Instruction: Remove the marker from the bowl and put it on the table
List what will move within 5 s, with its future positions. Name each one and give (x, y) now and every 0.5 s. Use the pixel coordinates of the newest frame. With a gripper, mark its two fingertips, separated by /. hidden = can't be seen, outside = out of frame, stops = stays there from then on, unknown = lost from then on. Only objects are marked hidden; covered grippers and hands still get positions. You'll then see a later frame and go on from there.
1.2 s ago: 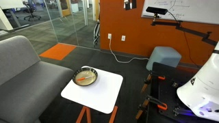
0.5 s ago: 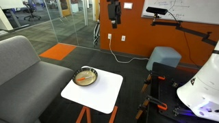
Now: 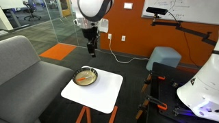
orange and grey marker: (85, 78) (85, 78) (85, 78) (85, 78) (85, 78) (85, 78) (84, 76) (86, 73) (92, 75) (99, 77) (104, 79)
gripper: (96, 48)/(94, 56) (85, 58)/(83, 66) (83, 60)/(82, 68) (84, 65)/(85, 72) (83, 71)/(86, 77) (84, 76)/(86, 80) (83, 77)/(83, 79) (83, 71)/(83, 72) (87, 74)/(87, 75) (93, 76)/(94, 77) (103, 78)/(104, 79)

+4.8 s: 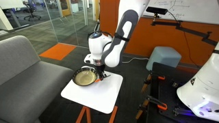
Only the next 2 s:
orange and grey marker: (103, 78) (106, 80) (107, 84) stops
gripper: (100, 78)/(101, 79) (104, 80)/(105, 81) (105, 84)/(106, 86) (104, 82)/(106, 86) (102, 72)/(106, 80)

